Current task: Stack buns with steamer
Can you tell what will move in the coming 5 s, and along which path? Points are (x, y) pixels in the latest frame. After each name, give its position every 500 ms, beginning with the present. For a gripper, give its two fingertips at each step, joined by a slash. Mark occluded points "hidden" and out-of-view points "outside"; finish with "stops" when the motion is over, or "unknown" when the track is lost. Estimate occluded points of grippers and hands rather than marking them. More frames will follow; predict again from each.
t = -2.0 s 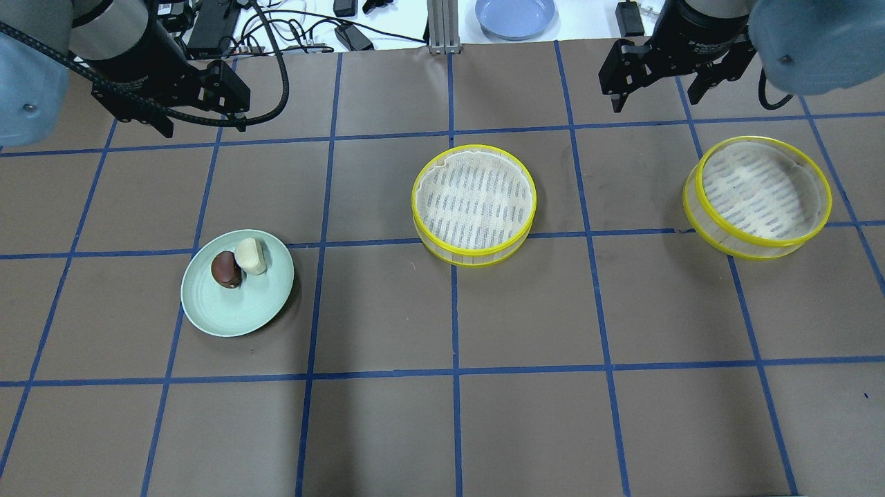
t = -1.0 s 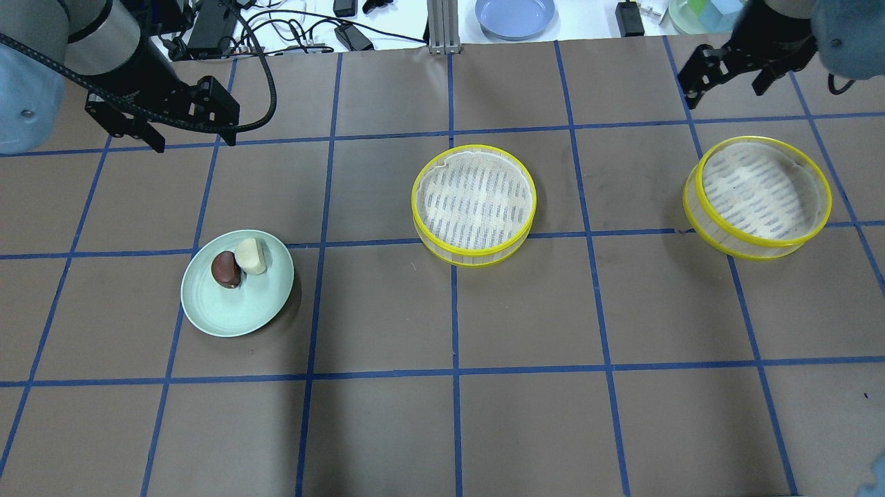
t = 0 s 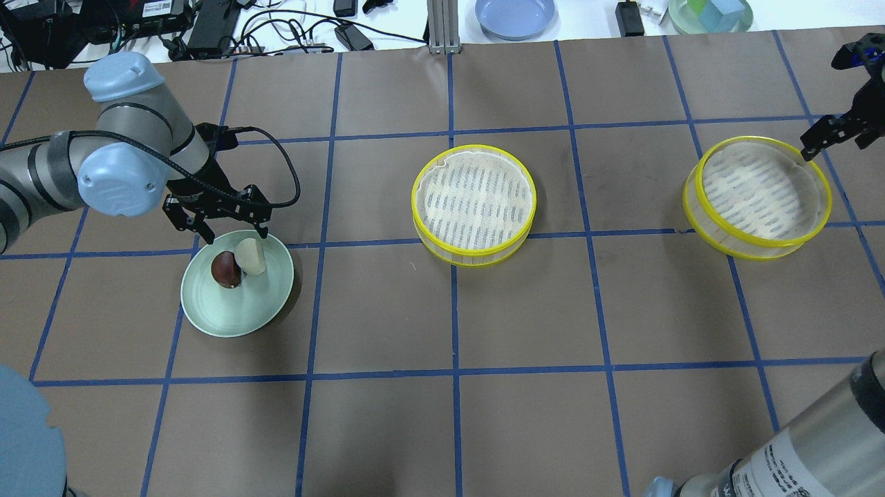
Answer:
white bun: (250, 255) (252, 245) (254, 234) (300, 210) (394, 170) (430, 188) (432, 198) (432, 201) (437, 204) (442, 208) hidden
yellow-rimmed steamer basket: (758, 197) (758, 197) (758, 197) (759, 195) (763, 191) (769, 178) (760, 164) (704, 155) (620, 148) (536, 141) (499, 153)
robot's left gripper: (214, 239)/(263, 234) (235, 260)/(273, 255) (248, 246)/(257, 245) (302, 176)/(308, 174) (392, 157)/(395, 154) (432, 191)/(440, 186) (420, 205)/(457, 177) (423, 205)/(462, 173) (336, 177)/(381, 152) (211, 200)/(264, 184) (183, 268)/(235, 247)
robot's right gripper: (807, 155)/(858, 144) (799, 175)/(845, 164) (793, 185)/(830, 177) (798, 189)/(813, 186) (813, 180)/(818, 179) (825, 163)/(830, 162) (817, 145)/(822, 144) (754, 126)/(760, 125) (682, 124)/(687, 124) (599, 139)/(604, 139) (558, 161)/(563, 162)

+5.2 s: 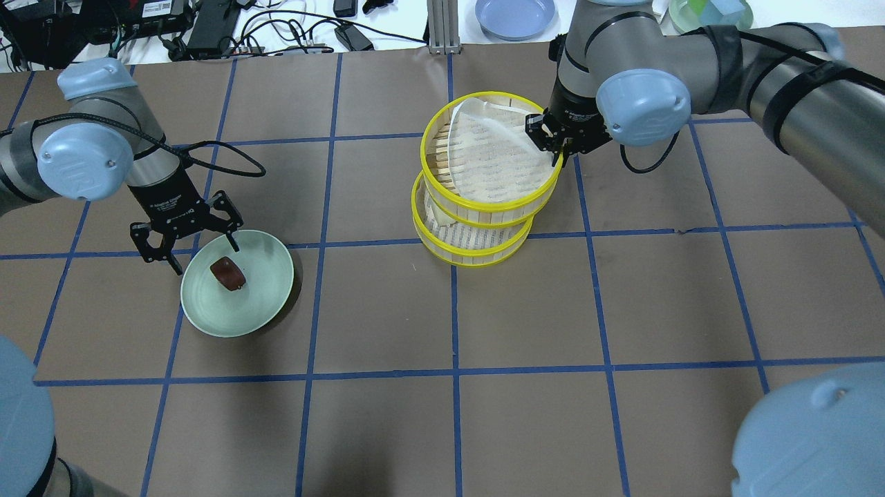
brown bun: (228, 273) (228, 273) (223, 264) (207, 233) (186, 200) (195, 186) (201, 187) stops
yellow-rimmed steamer basket: (491, 159) (482, 174) (481, 179) stops
robot's left gripper: (186, 278)/(237, 256) (202, 287)/(247, 264) (221, 279)/(236, 271) (204, 232)/(212, 228) (183, 200)/(189, 197) (195, 185)/(201, 183) (200, 187)/(206, 184) stops
robot's right gripper: (551, 166)/(556, 166) (545, 177)/(550, 178) (544, 182)/(549, 183) (544, 181)/(550, 182) (544, 182)/(549, 183) (541, 181)/(546, 182) (536, 180)/(541, 181) (537, 181)/(542, 182) (526, 178)/(555, 180) (521, 160)/(574, 164) (555, 137)/(614, 140)

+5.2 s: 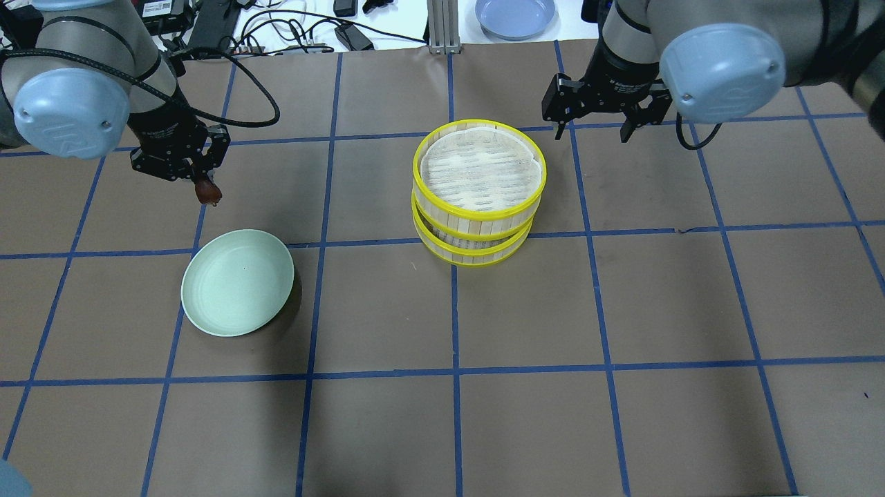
brown bun: (207, 191) (230, 172) (325, 150) (416, 135) (450, 149) (457, 156) (494, 153) (507, 148) stops
robot's left gripper: (204, 188)/(210, 186) (220, 174)/(226, 171) (313, 144)/(318, 140) (416, 131)/(419, 127) (447, 152)/(462, 132) (440, 163)/(472, 116) (439, 167)/(473, 121) (320, 147)/(369, 116) (183, 144)/(248, 132) (169, 146)/(235, 133) (182, 161)/(247, 146)
robot's right gripper: (564, 134)/(626, 137) (585, 120)/(654, 119) (590, 121)/(661, 119) (587, 127)/(657, 124) (586, 128)/(655, 126) (586, 129)/(655, 127) (586, 130)/(655, 127) (586, 130)/(655, 127) (586, 128)/(654, 126) (588, 125)/(657, 123) (589, 120)/(658, 118)

